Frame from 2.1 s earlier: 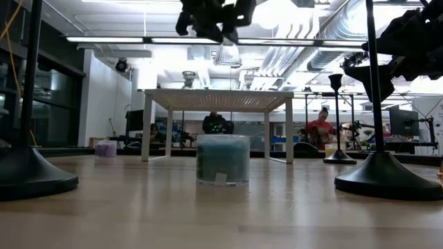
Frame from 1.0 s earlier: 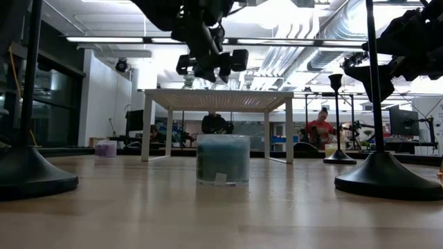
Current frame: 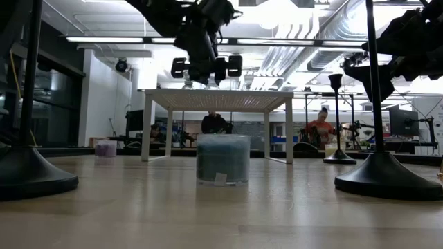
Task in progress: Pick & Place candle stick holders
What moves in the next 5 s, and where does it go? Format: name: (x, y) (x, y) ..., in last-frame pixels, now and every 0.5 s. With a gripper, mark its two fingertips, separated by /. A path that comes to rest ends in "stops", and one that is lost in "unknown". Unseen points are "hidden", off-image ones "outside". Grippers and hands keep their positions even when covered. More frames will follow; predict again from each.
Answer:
robot's left gripper: (208, 81)/(216, 81) (207, 82)/(215, 82) (206, 83)/(216, 83) (206, 81)/(216, 82) (205, 80)/(215, 81) (207, 81)/(217, 82) (209, 81)/(219, 82) (209, 81)/(219, 82) (204, 80)/(220, 82) (205, 77)/(221, 80) (206, 71)/(222, 75)

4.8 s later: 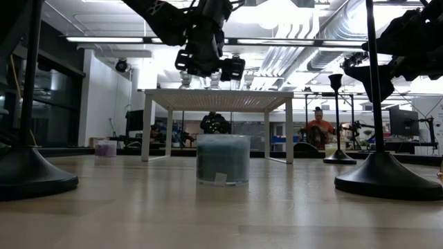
robot's left gripper: (205, 74)/(221, 78) (207, 69)/(223, 73) (214, 50)/(230, 55) (243, 18)/(258, 22) (251, 19)/(261, 16) (246, 17)/(249, 10) (209, 28)/(208, 19) (161, 34)/(154, 25) (124, 56)/(114, 45) (120, 63)/(110, 50) (120, 77)/(114, 66)

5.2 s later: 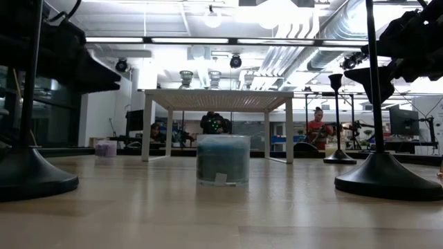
purple candle in glass jar: (106, 149) (106, 149) (106, 149) (106, 149) (106, 149) (106, 149) (106, 149) (106, 149) (105, 149) (101, 148) (99, 141)
robot's left gripper: (119, 83)/(121, 76) (107, 98)/(118, 92) (101, 118)/(112, 117) (100, 130)/(113, 130) (89, 130)/(103, 131) (86, 134)/(100, 135) (84, 136)/(99, 137) (85, 135)/(99, 137) (84, 138)/(99, 140) (88, 139)/(93, 140) (90, 140)/(90, 140)

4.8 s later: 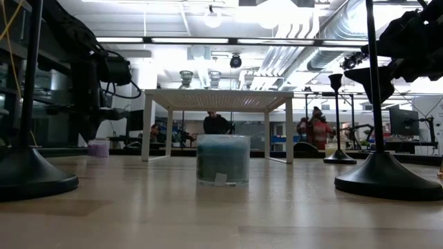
purple candle in glass jar: (98, 148) (101, 131) (104, 114) (114, 94) (137, 69) (163, 70) (176, 80) (179, 83) stops
robot's left gripper: (90, 139)/(91, 140) (90, 139)/(90, 139) (92, 121)/(92, 121) (104, 84)/(104, 84) (129, 63)/(129, 63) (157, 65)/(157, 65) (167, 77)/(167, 77) (172, 79)/(172, 79) (171, 81)/(171, 81) stops

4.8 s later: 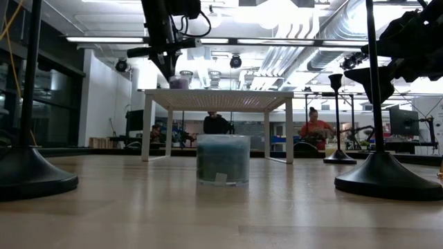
robot's left gripper: (171, 81)/(171, 81) (170, 83)/(170, 83) (171, 83)/(171, 83) (174, 82)/(174, 82) (171, 82)/(177, 82) (173, 72)/(181, 72) (189, 38)/(195, 35) (180, 26)/(180, 18) (143, 41)/(140, 33) (133, 53)/(128, 46) (127, 59)/(121, 50)

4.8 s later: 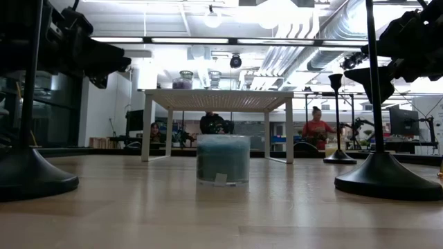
robot's left gripper: (131, 62)/(126, 54) (128, 63)/(123, 56) (122, 69)/(118, 62) (121, 76)/(119, 70) stops
robot's right gripper: (360, 53)/(345, 74) (360, 53)/(345, 74) (360, 53)/(345, 74) (360, 53)/(345, 74) (360, 53)/(345, 74) (360, 53)/(345, 74) (358, 54)/(344, 75) (371, 24)/(353, 57) (367, 17)/(352, 49) (371, 33)/(364, 62) outside/(413, 66)

